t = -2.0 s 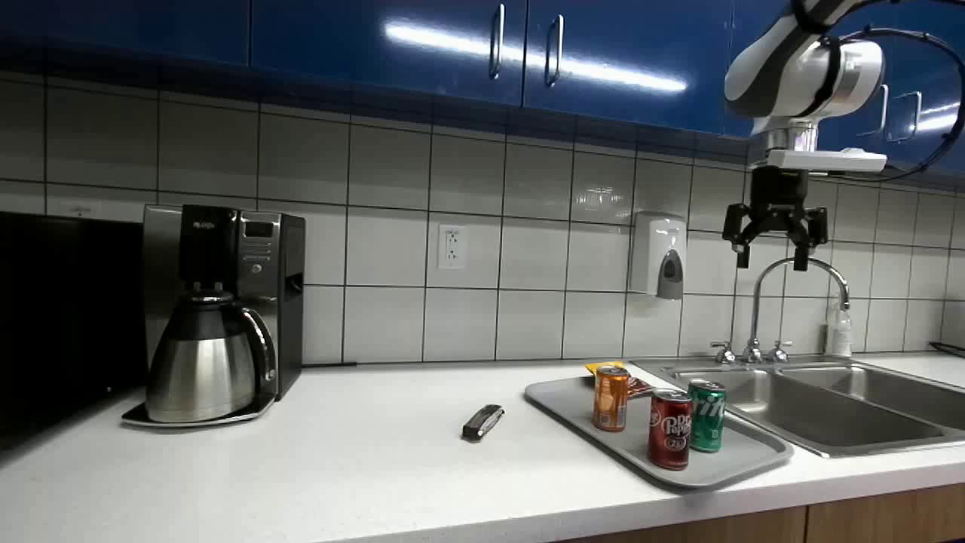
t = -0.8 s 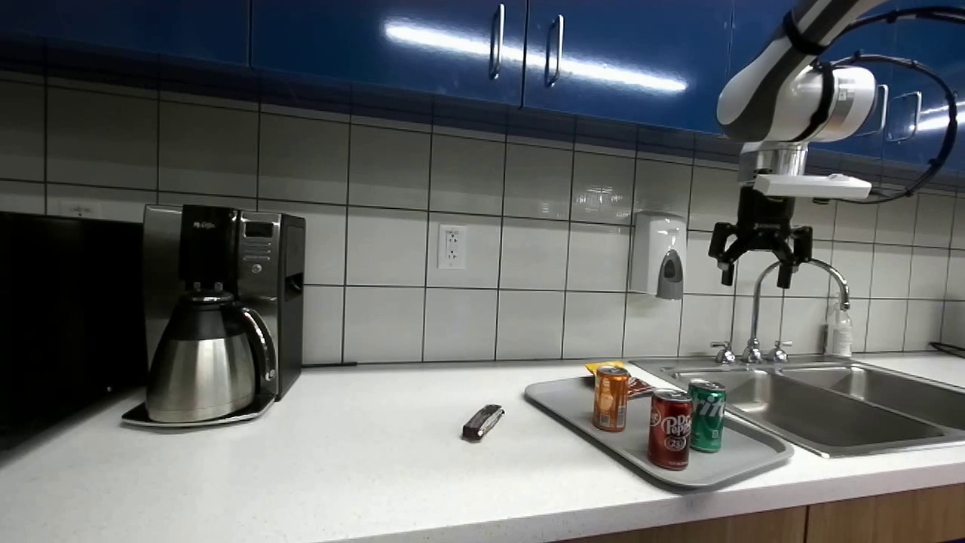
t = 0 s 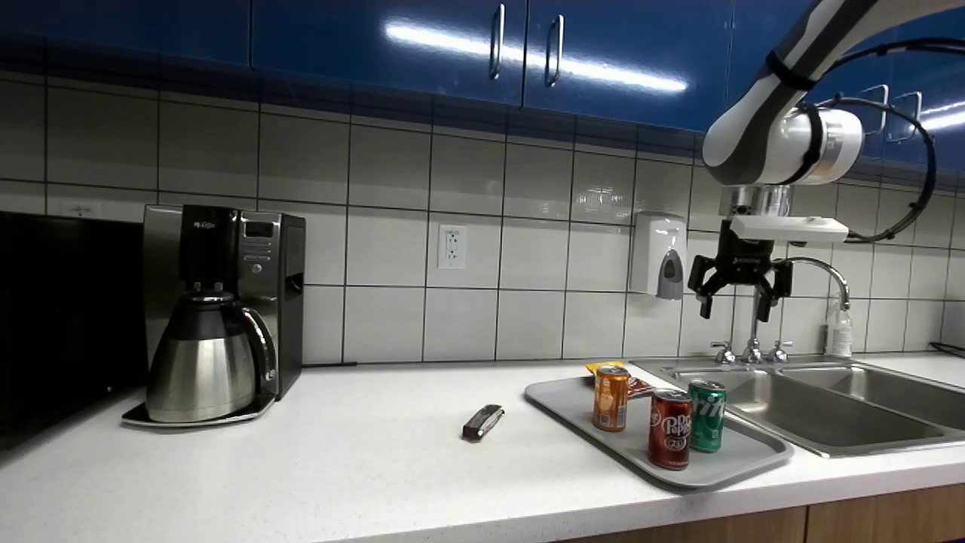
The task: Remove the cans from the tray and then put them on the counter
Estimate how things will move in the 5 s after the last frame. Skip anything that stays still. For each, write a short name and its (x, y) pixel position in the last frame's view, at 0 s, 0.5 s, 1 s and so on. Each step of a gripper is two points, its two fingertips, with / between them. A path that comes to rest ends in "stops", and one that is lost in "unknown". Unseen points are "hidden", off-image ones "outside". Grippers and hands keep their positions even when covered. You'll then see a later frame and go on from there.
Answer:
green Sprite can: (706, 416) (706, 416) (706, 416) (706, 416) (706, 416) (706, 416) (706, 416) (705, 416) (704, 416) (704, 411) (704, 383)
gripper: (759, 319)/(708, 318) (757, 342)/(706, 343) (757, 363)/(705, 366) (747, 376)/(697, 380) (738, 389)/(690, 394) (731, 397)/(684, 402) (725, 403)/(677, 408) (723, 404)/(675, 407) (716, 409)/(683, 411) (716, 405)/(684, 407) (718, 379)/(686, 379)

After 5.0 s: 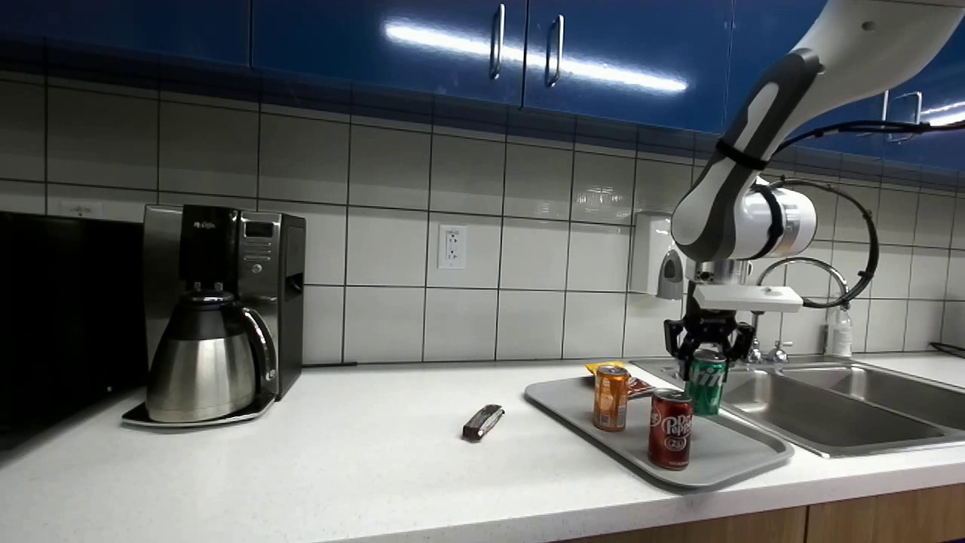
green Sprite can: (704, 383) (714, 364) (706, 355) (698, 360) (700, 370) (700, 377) stops
gripper: (718, 379)/(686, 379) (730, 362)/(697, 360) (721, 352)/(690, 349) (713, 359)/(684, 357) (714, 369)/(686, 366) (717, 376)/(688, 373) (711, 378)/(682, 374) (714, 378)/(681, 373) (719, 372)/(676, 366) (720, 355)/(676, 348) (723, 346)/(678, 340)

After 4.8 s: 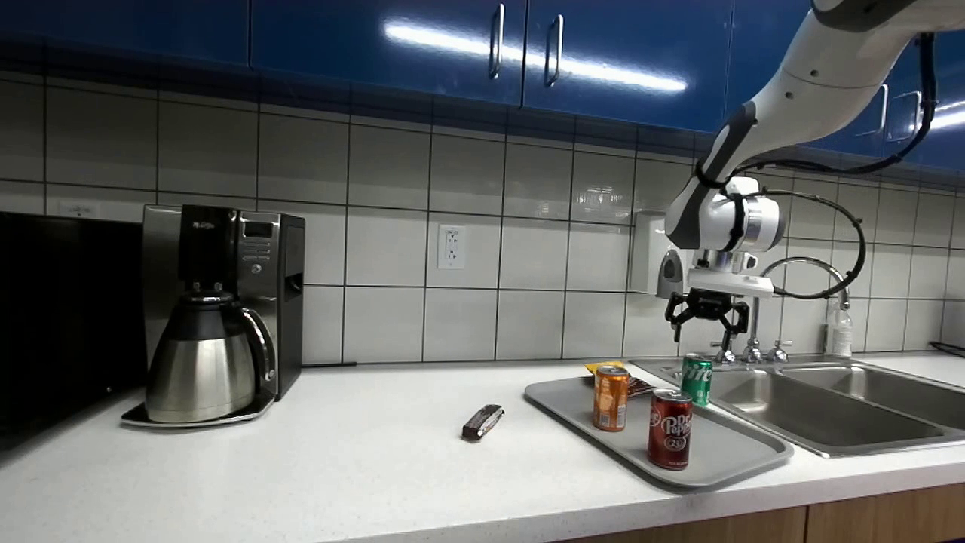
gripper: (723, 348)/(679, 342) (716, 343)/(671, 336) (695, 338)/(649, 333) (670, 342)/(626, 339) (650, 350)/(607, 349) (645, 368)/(602, 369) (642, 376)/(599, 378) (636, 381)/(595, 384) (631, 385)/(590, 387) (622, 389)/(595, 392) (619, 387)/(592, 389)

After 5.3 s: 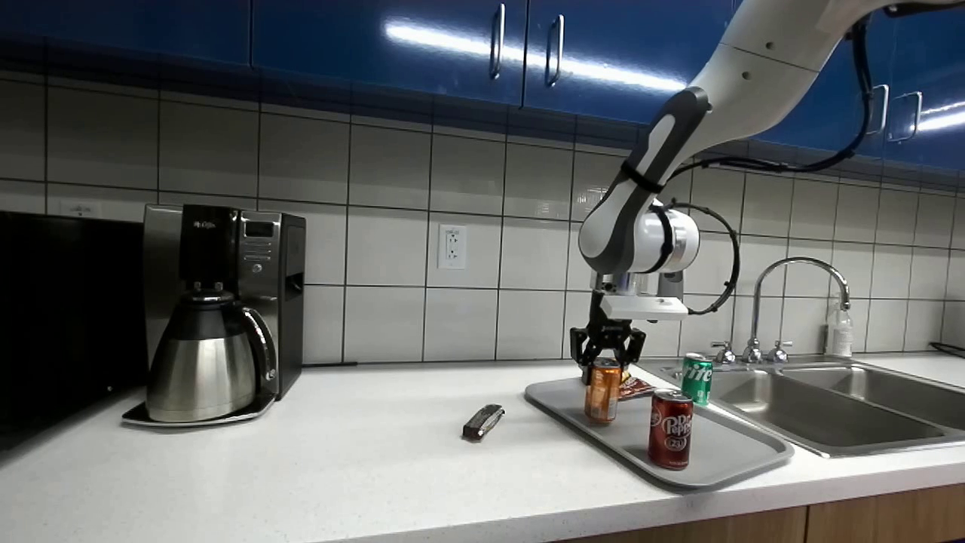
orange soda can: (602, 391) (594, 375) (581, 370) (562, 373) (553, 382) (551, 392) (548, 401) stops
gripper: (615, 382)/(588, 384) (607, 367)/(580, 369) (595, 361)/(569, 363) (574, 363)/(548, 366) (563, 372)/(538, 375) (562, 383)/(536, 387) (560, 390)/(535, 394) (565, 381)/(528, 389) (560, 364)/(523, 371) (572, 342)/(534, 348) (588, 339)/(549, 344)

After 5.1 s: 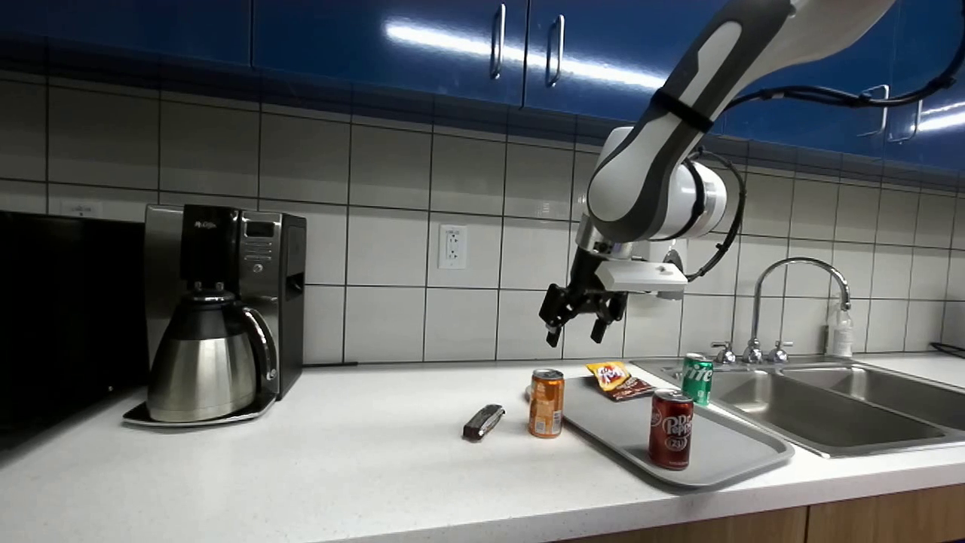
red Dr Pepper can: (669, 430) (669, 430) (669, 430) (669, 430) (669, 430) (669, 430) (669, 430) (669, 430) (669, 429) (667, 428) (658, 414)
gripper: (593, 339)/(554, 345) (649, 345)/(608, 349) (673, 360)/(631, 364) (687, 374)/(645, 380) (694, 387)/(652, 395) (691, 394)/(650, 403) (686, 403)/(646, 414) (685, 407)/(645, 417) (687, 411)/(648, 424) (679, 417)/(653, 425) (671, 408)/(646, 415)

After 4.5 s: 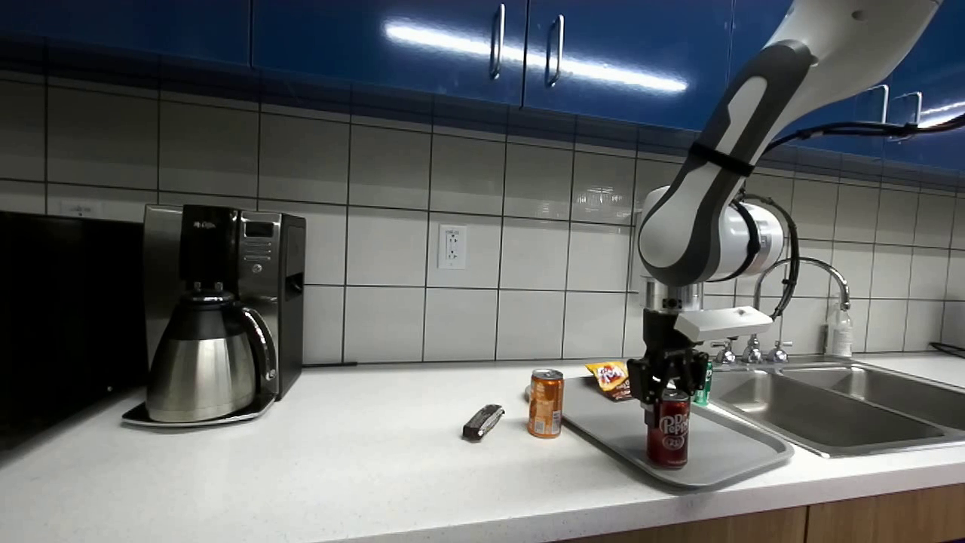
red Dr Pepper can: (668, 428) (659, 415) (647, 405) (632, 401) (617, 404) (602, 406) (594, 412) (590, 419) stops
gripper: (679, 417)/(654, 425) (672, 409)/(646, 416) (661, 393)/(635, 399) (644, 391)/(618, 398) (624, 392)/(599, 400) (610, 394)/(585, 402) (604, 399)/(579, 407) (600, 404)/(575, 413) (603, 396)/(566, 408) (601, 390)/(564, 402) (606, 375)/(568, 386)

